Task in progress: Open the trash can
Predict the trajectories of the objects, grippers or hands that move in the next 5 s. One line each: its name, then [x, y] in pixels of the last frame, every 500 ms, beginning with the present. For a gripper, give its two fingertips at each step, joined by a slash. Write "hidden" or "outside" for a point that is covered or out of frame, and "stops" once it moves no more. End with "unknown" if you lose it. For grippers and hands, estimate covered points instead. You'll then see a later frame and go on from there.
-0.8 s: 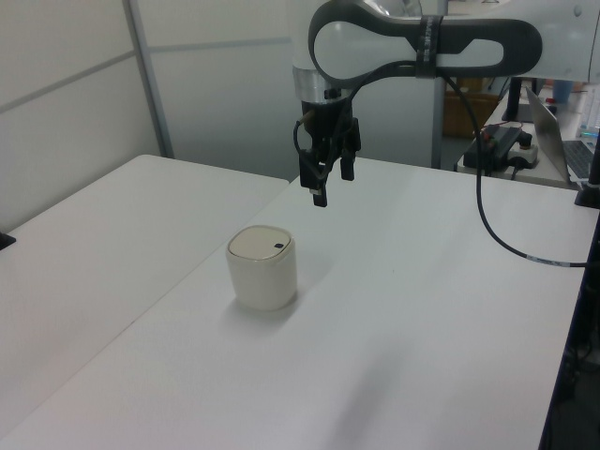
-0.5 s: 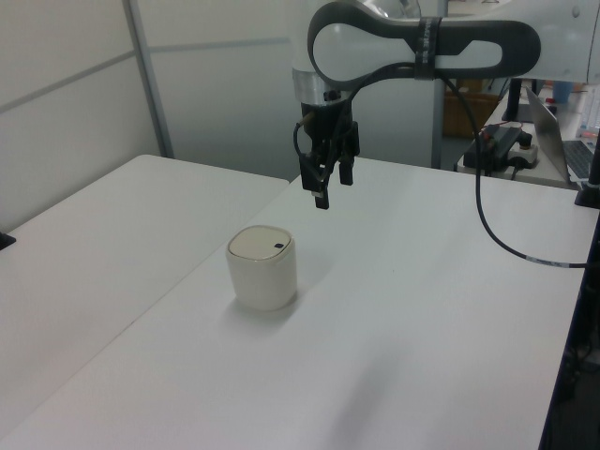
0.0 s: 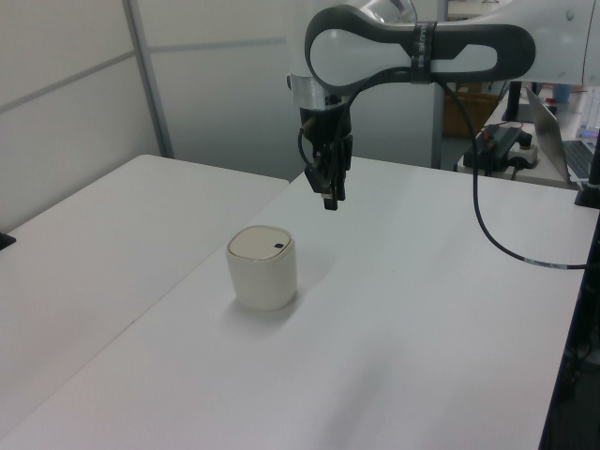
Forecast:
cream trash can lid: [259, 242] [259, 242] [259, 242] [259, 242] [259, 242] [259, 243] [247, 227] [239, 218] stops
gripper: [339, 199]/[331, 208] [335, 204]/[335, 205] [301, 216]/[300, 216] [295, 216]/[294, 216] [283, 228]/[283, 228] [276, 240]/[276, 240] [270, 225]/[269, 226] [288, 192]/[287, 193] [300, 201]/[300, 201] [311, 199]/[303, 207] [324, 192]/[303, 212]

